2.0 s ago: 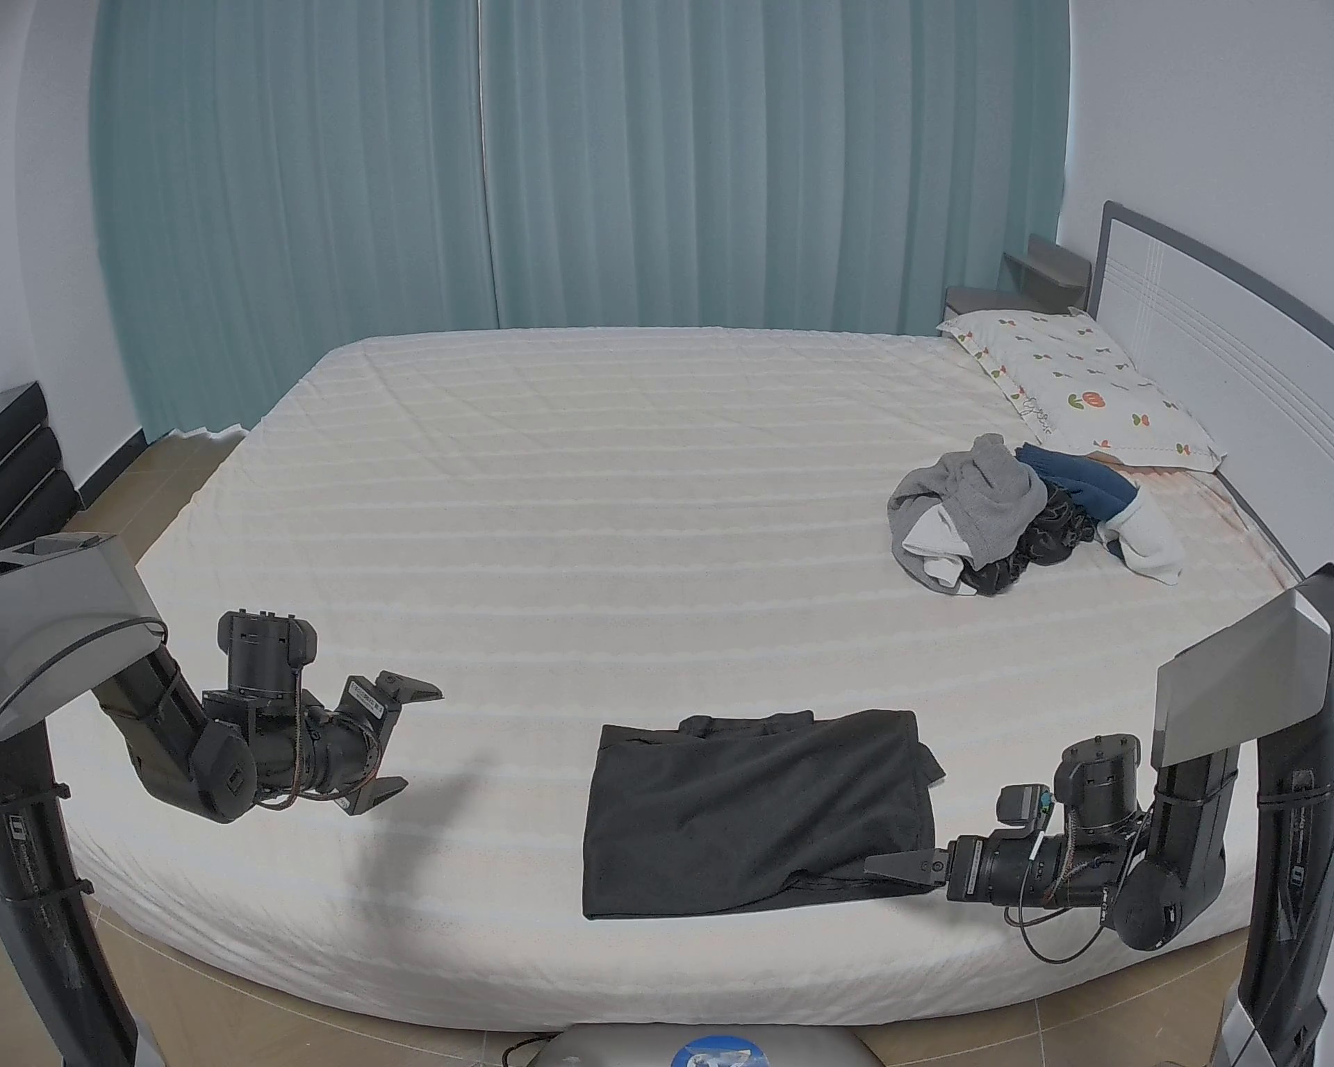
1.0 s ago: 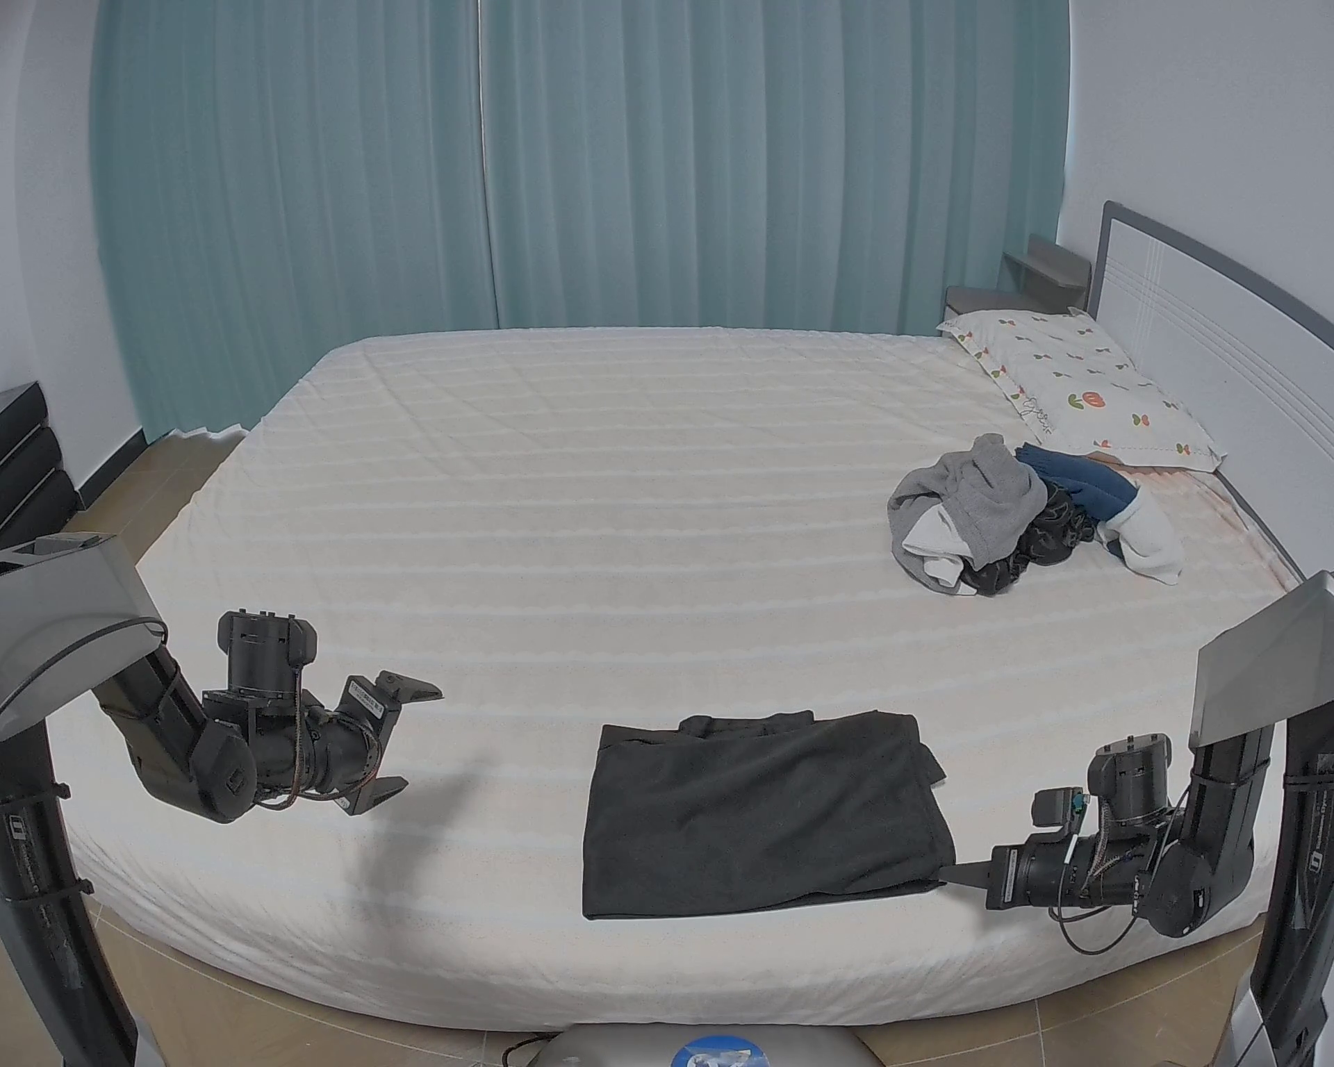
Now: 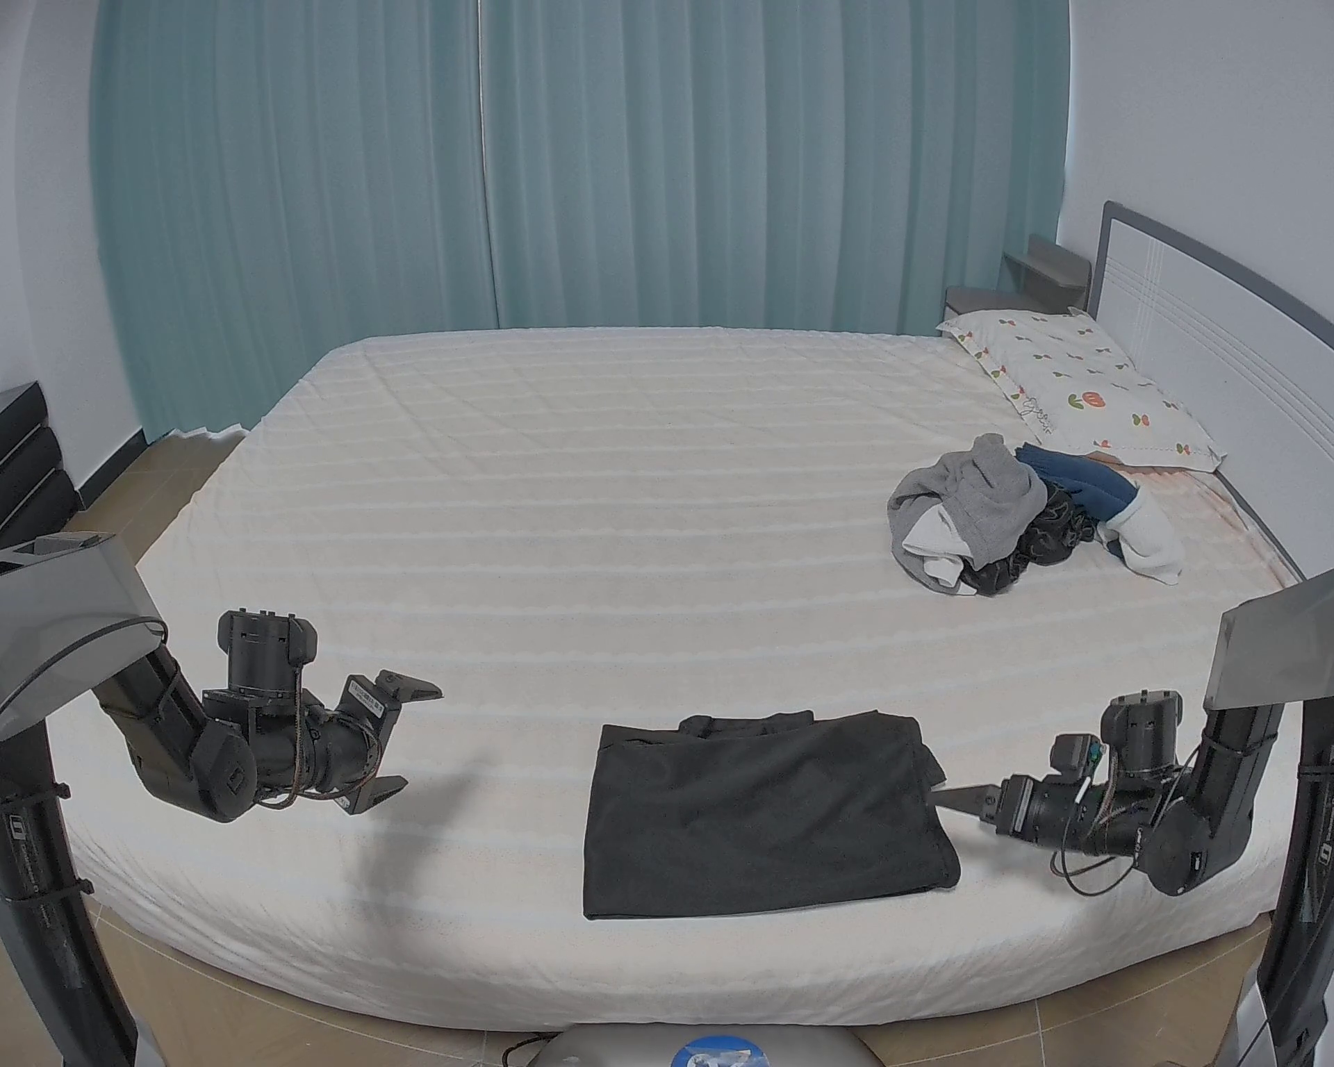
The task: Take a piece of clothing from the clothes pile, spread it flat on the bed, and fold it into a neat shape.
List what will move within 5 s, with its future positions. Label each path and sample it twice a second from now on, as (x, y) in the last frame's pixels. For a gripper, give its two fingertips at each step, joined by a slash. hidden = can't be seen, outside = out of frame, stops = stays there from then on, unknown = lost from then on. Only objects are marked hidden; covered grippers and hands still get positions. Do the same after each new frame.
black folded garment: (763, 815) (766, 839) (767, 856) (773, 854) (773, 854) (770, 828) (768, 809) (769, 804) (768, 793) (767, 781) (744, 778)
robot's left gripper: (405, 777)/(438, 692) (404, 780)/(439, 696) (404, 779)/(439, 695) (404, 779)/(439, 695) (404, 779)/(438, 695) (404, 779)/(438, 695) (404, 780)/(438, 696) (404, 780)/(438, 696) (404, 779)/(439, 696) (411, 764)/(445, 680) (440, 758)/(476, 673)
robot's right gripper: (933, 790)/(985, 808) (900, 699)/(945, 739) (907, 735)/(911, 738) (931, 722)/(933, 724) (919, 705)/(958, 745) (922, 797)/(968, 819) (924, 847)/(941, 851) (946, 862)/(949, 862) (939, 814)/(988, 827) (981, 713)/(1010, 763) (981, 714)/(1009, 763)

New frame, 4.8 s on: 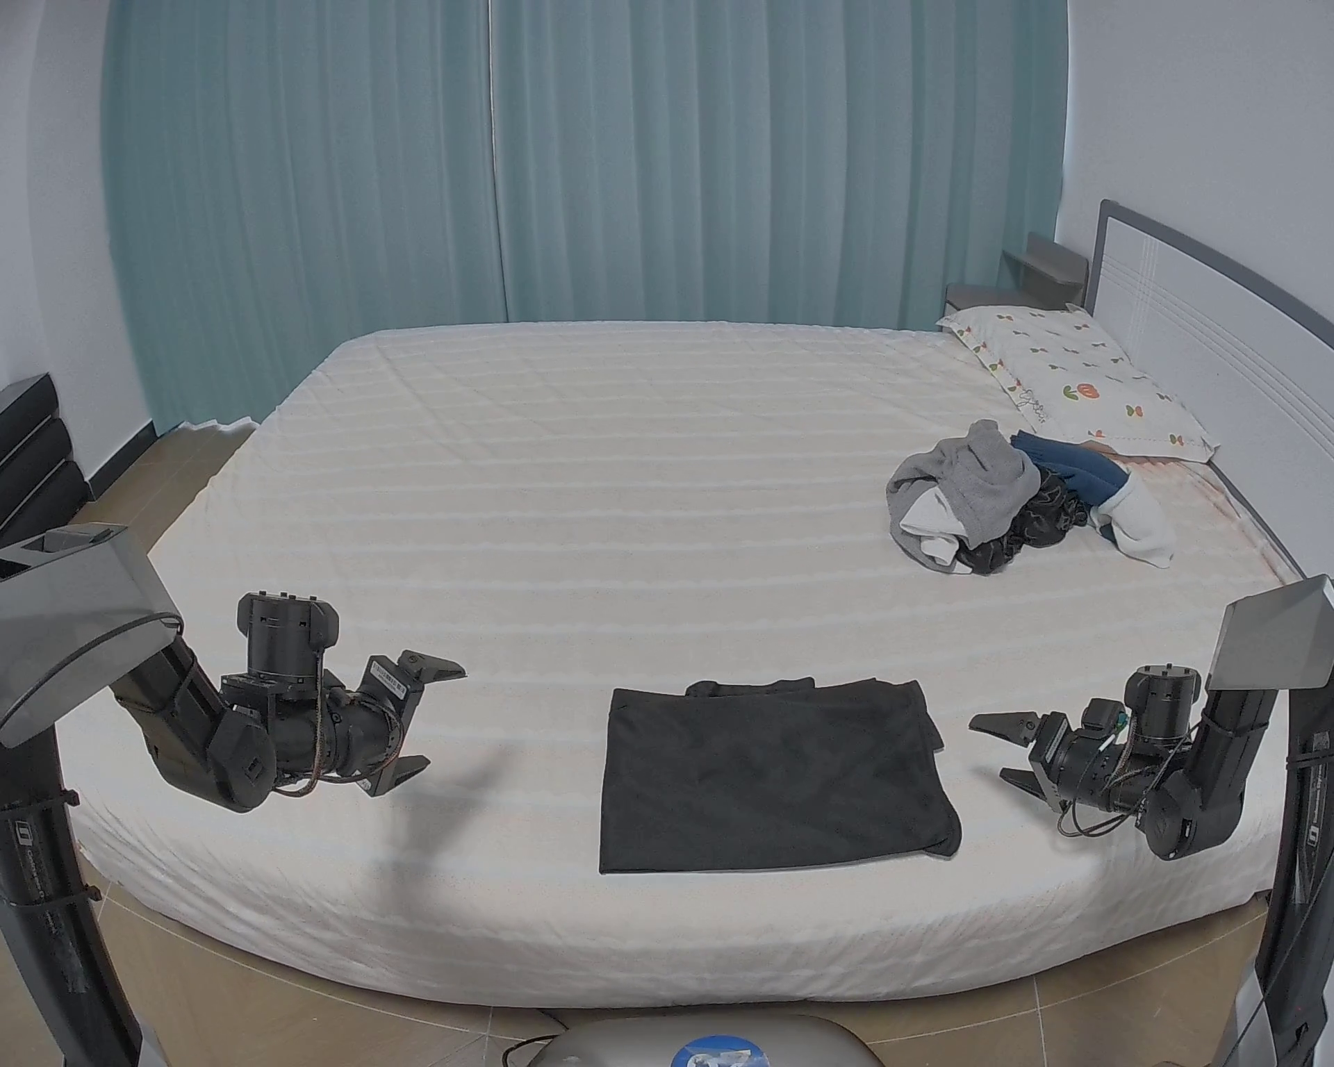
black folded garment: (773, 777) (700, 779) (648, 790) (648, 791) (648, 791) (648, 792) (644, 792) (639, 792) (636, 792) stops
robot's left gripper: (430, 758)/(464, 672) (449, 759)/(485, 674) (460, 762)/(525, 707) (476, 771)/(547, 736) (484, 778)/(544, 741) (504, 759)/(509, 756) (502, 758)/(507, 755) (492, 750)/(496, 746) (483, 751)/(488, 747) (474, 749)/(478, 745) (469, 748)/(474, 744)

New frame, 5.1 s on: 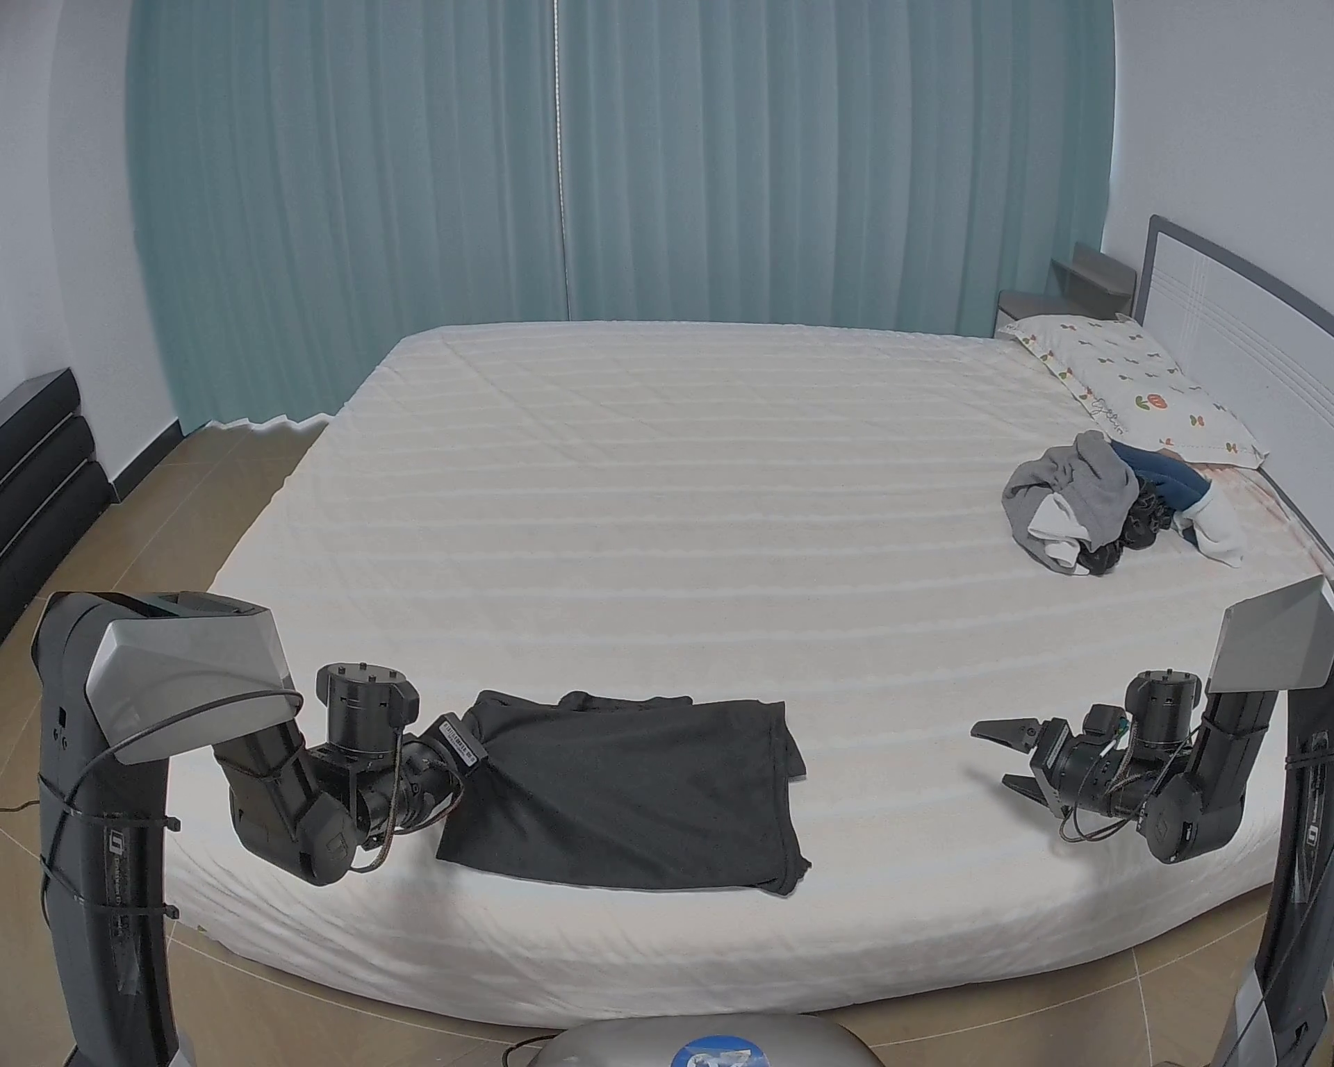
robot's left gripper: (469, 748)/(474, 744) (468, 747)/(472, 743) (469, 749)/(473, 745) (448, 770)/(498, 724) (429, 760)/(481, 698) (384, 736)/(431, 672) (335, 690)/(386, 623) (256, 659)/(317, 597) (130, 732)/(196, 723) (42, 823)/(114, 866) outside/(62, 876)
robot's right gripper: (978, 720)/(1008, 769) (978, 720)/(1007, 769) (978, 720)/(1007, 770) (978, 721)/(1008, 770) (978, 719)/(1007, 768) (990, 715)/(1025, 764) (1015, 646)/(1052, 704) (1105, 643)/(1140, 705) (1247, 763)/(1281, 745) (1260, 891)/(1328, 809) (1296, 872)/outside

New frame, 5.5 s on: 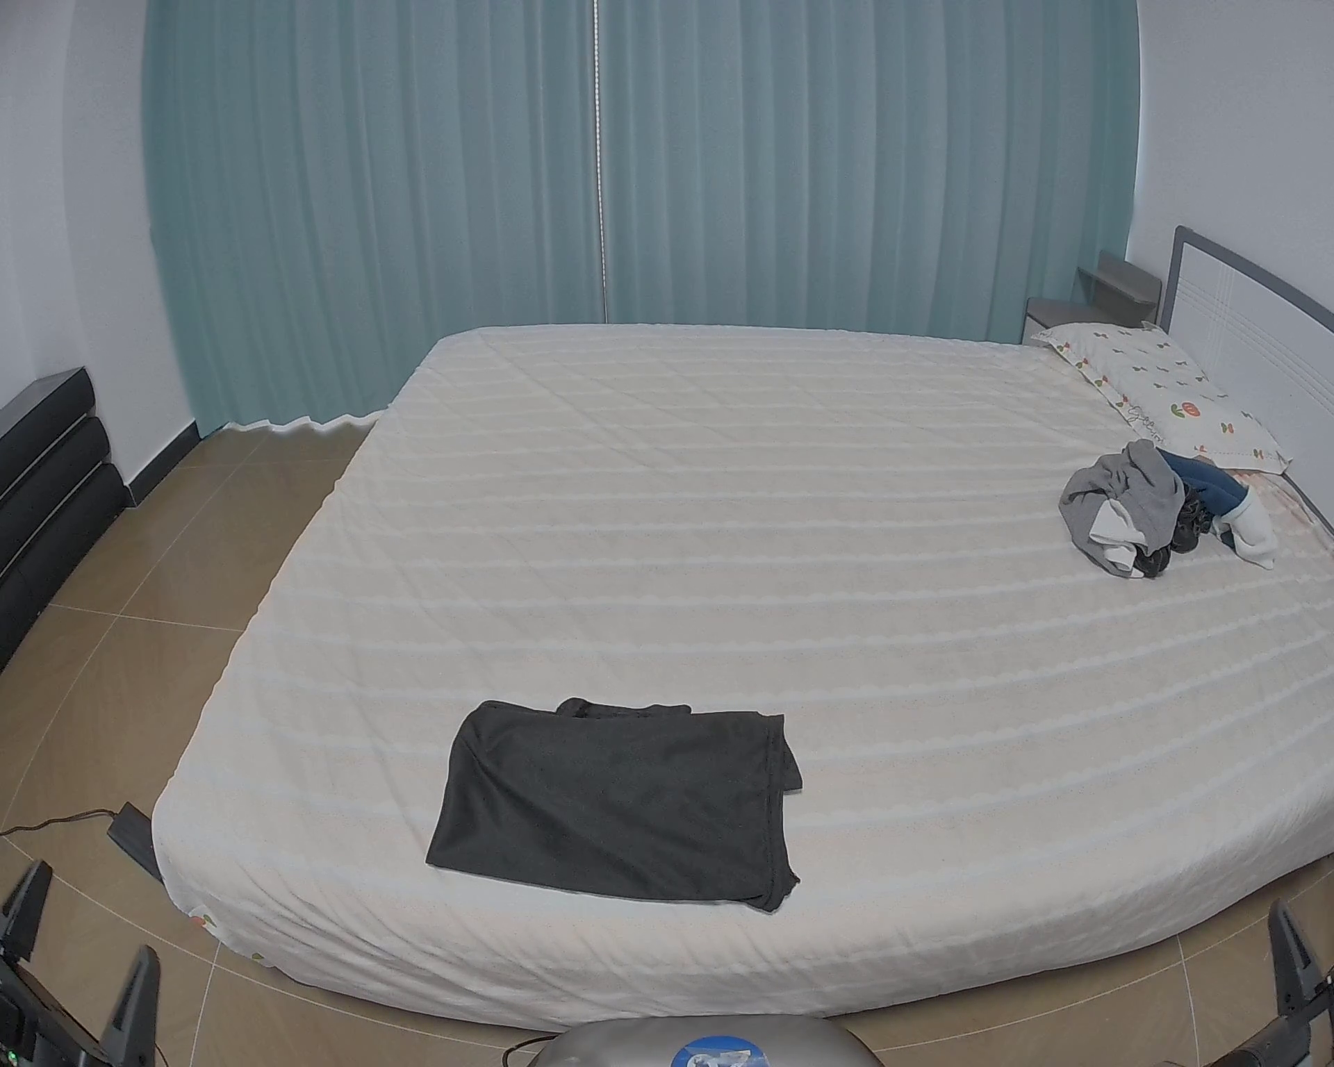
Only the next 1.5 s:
robot's left gripper: (43, 861)/(142, 943) (77, 874)/(176, 973) (83, 886)/(185, 967) (87, 892)/(193, 973)
robot's right gripper: (1290, 885)/outside (1234, 925)/(1327, 826) (1245, 910)/(1321, 837) (1238, 912)/(1315, 855)

